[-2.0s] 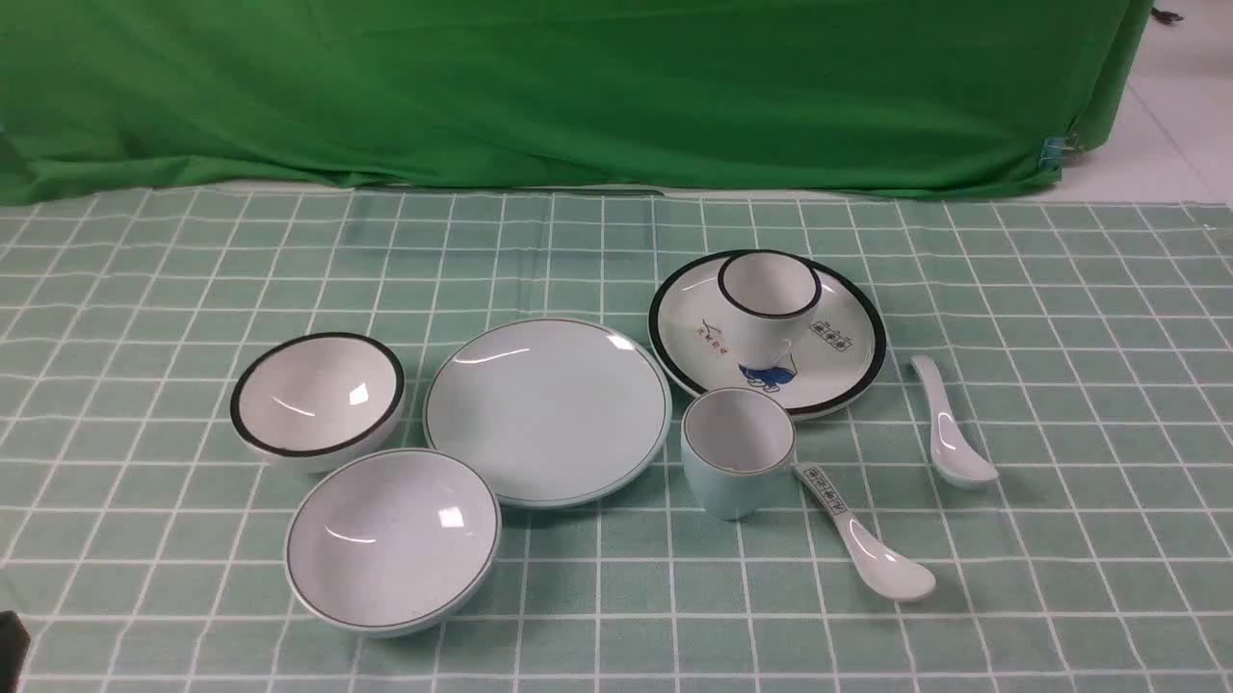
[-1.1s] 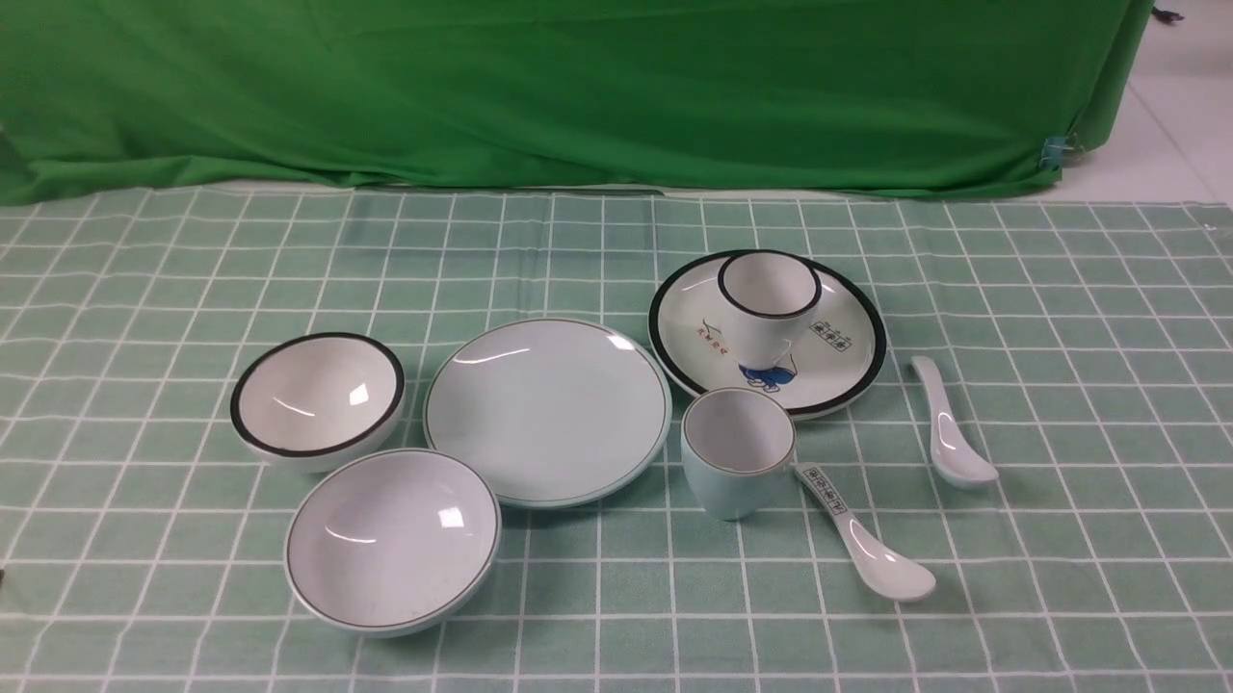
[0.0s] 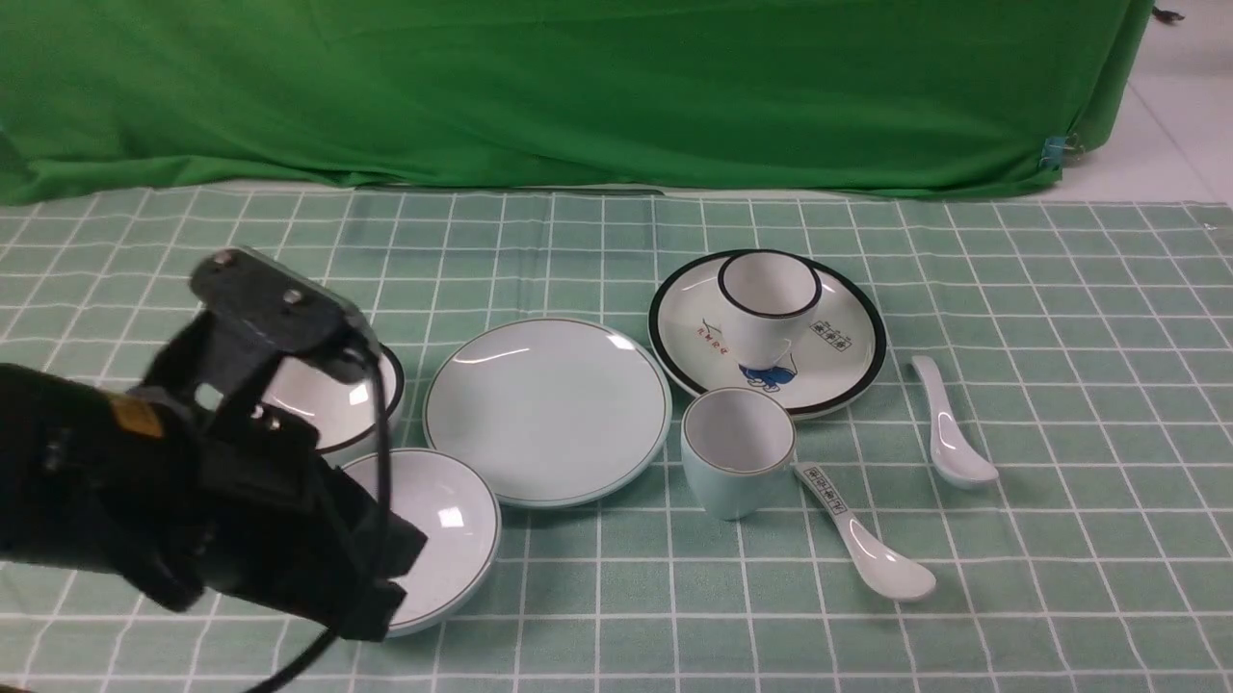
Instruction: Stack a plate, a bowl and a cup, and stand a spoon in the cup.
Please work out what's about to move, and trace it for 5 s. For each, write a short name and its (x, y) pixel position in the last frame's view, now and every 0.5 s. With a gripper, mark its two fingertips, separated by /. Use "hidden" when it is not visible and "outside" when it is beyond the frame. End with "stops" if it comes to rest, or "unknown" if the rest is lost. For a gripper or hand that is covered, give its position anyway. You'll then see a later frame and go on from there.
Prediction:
pale blue bowl: (393, 541) (393, 541) (380, 542) (409, 499) (532, 389) (538, 391) (544, 393) stops
pale blue cup: (738, 452) (738, 452) (738, 452) (738, 452) (738, 452) (738, 452) (738, 452) (738, 452) (738, 452) (717, 407) (665, 376)
robot's left gripper: (398, 541)/(400, 543) (398, 600)/(436, 640) (405, 614)/(422, 638) (446, 591)/(449, 594) (574, 445)/(575, 448) (581, 443)/(585, 453) (589, 405)/(623, 463) (460, 369)/(461, 370) (318, 431)/(320, 432) stops
robot's right gripper: outside outside (1206, 569)/(1212, 567) (1169, 572)/(1178, 567) (1166, 573)/(1177, 567) (1164, 575)/(1179, 566) (1102, 539)/(1151, 508) (804, 438)/(840, 407) (667, 455)/(706, 410) (687, 463)/(694, 454) (528, 344)/(536, 335)

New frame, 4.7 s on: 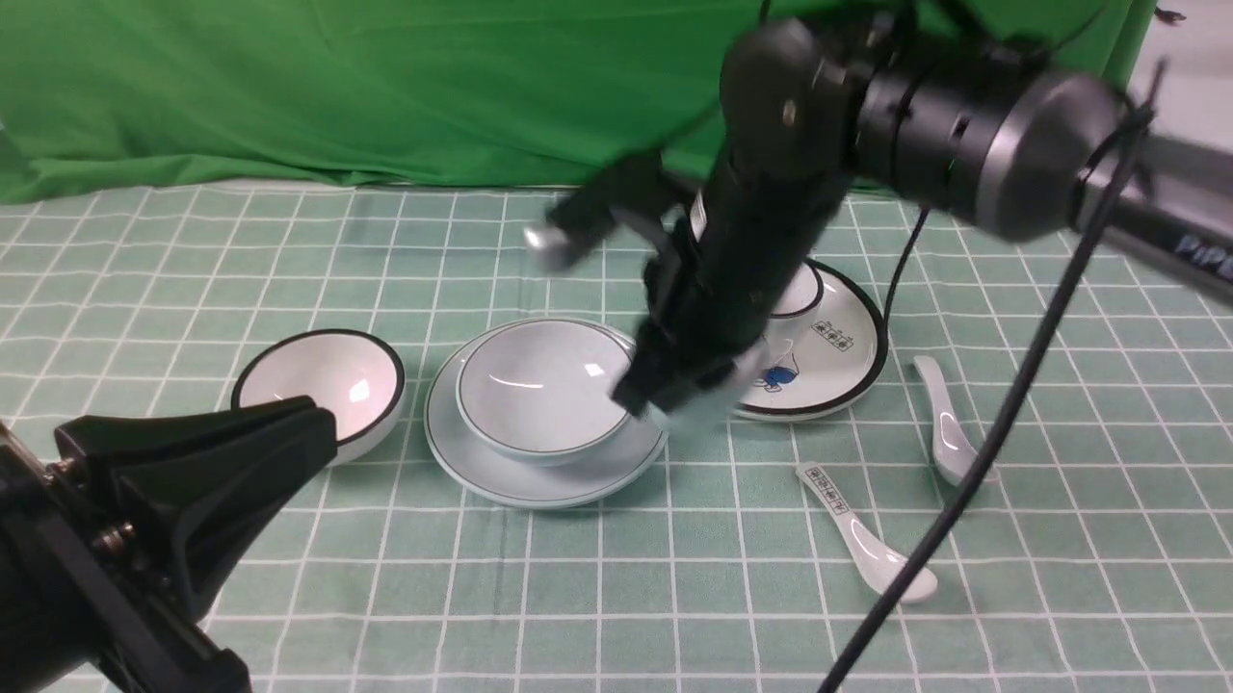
pale blue cup: (703, 377) (640, 375) (576, 372) (547, 372) stops
plain white ceramic spoon: (952, 425) (952, 425) (952, 425) (952, 425) (952, 425) (952, 425) (955, 428) (963, 433) (921, 405) (698, 309) (553, 273)
robot's left gripper: (317, 428)/(319, 430) (314, 426)/(316, 428) (316, 431)/(317, 433) (317, 442)/(319, 444) (316, 442)/(318, 443) (316, 442)/(317, 443) (316, 442)/(317, 443) (316, 441)/(317, 443) (316, 444)/(318, 446) (322, 478)/(323, 479) (308, 469)/(309, 470)
robot's right gripper: (643, 379)/(651, 371) (516, 390)/(523, 382) (507, 389)/(535, 356) (576, 204)/(612, 168) (935, 376)/(976, 367) (909, 376)/(948, 371) (902, 385)/(940, 379) (935, 384)/(955, 380) (885, 302)/(910, 295) (670, 233)/(696, 222) (500, 181)/(523, 169)

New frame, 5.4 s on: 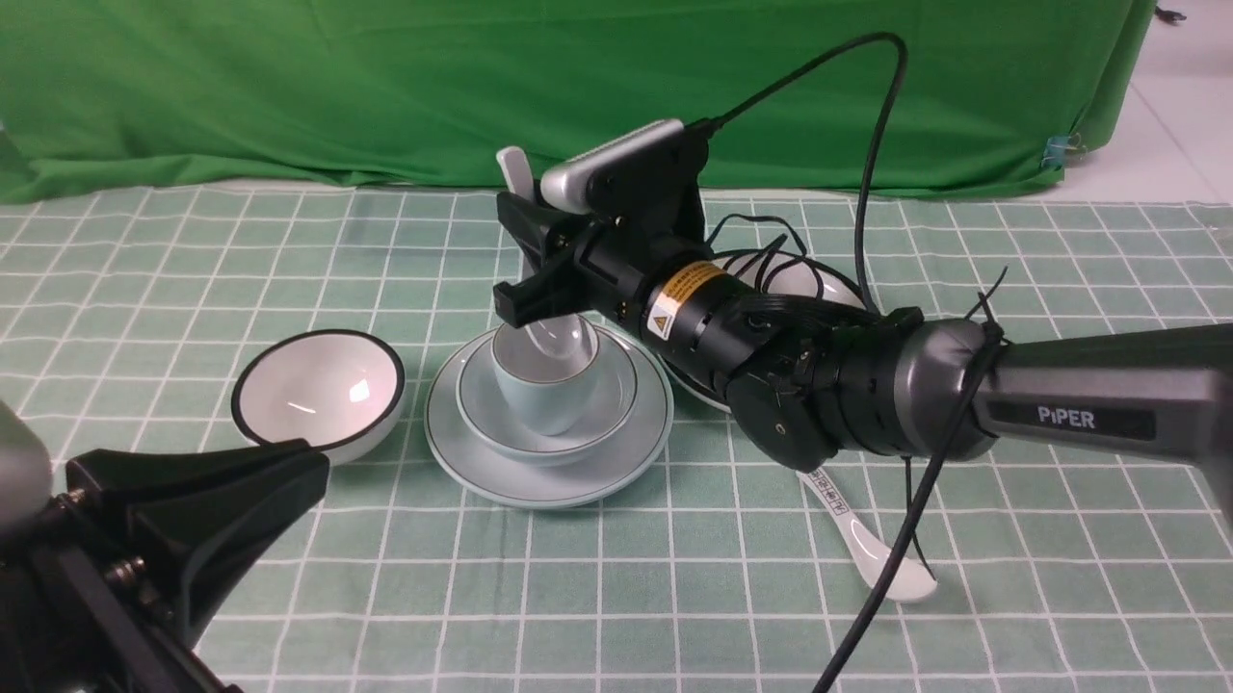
plain white ceramic spoon: (545, 264) (548, 295) (546, 310) stops
robot's left gripper: (307, 468)/(309, 470) (306, 468)/(308, 470) (306, 456)/(307, 457) (274, 406)/(276, 407) (175, 536)/(177, 538) (180, 550)/(182, 552) stops
robot's right gripper: (502, 191)/(523, 181) (512, 224)/(532, 214) (512, 237)/(554, 222) (748, 268)/(775, 251) (979, 387)/(1008, 368) (1070, 335)/(1106, 316) outside outside outside outside outside

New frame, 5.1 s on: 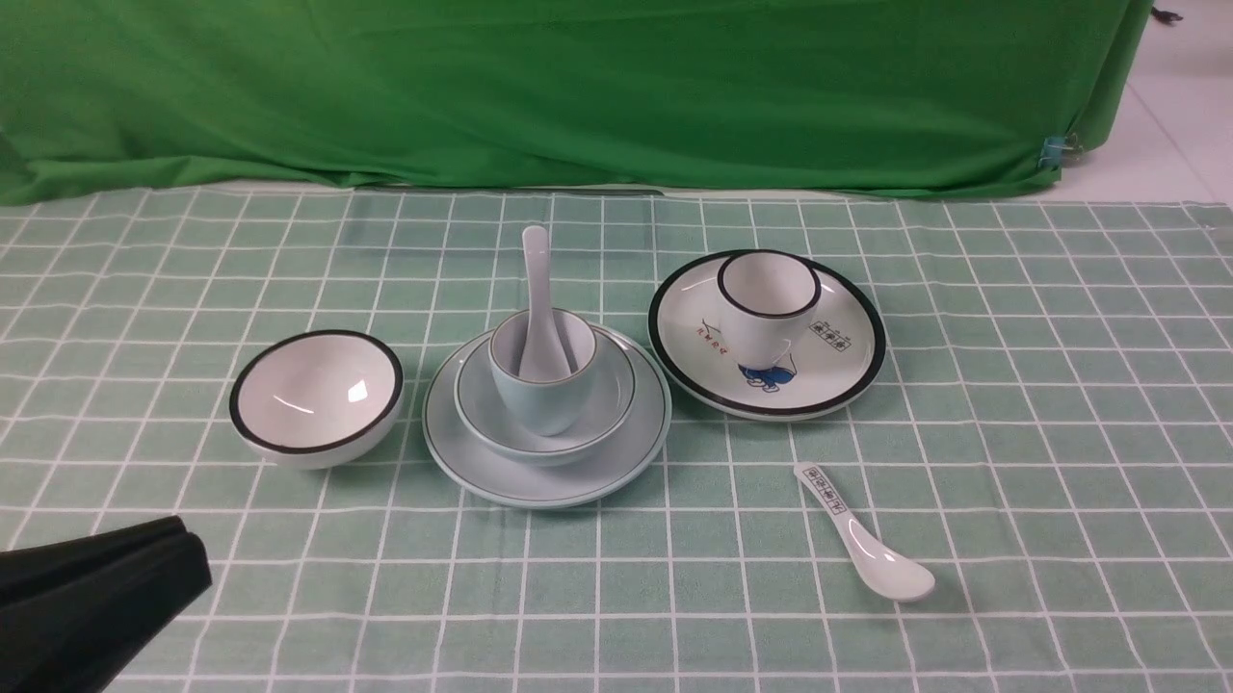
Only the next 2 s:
robot's left gripper: (180, 551)/(182, 554) (165, 512)/(167, 514) outside (10, 634)/(13, 634) (10, 634)/(13, 634)

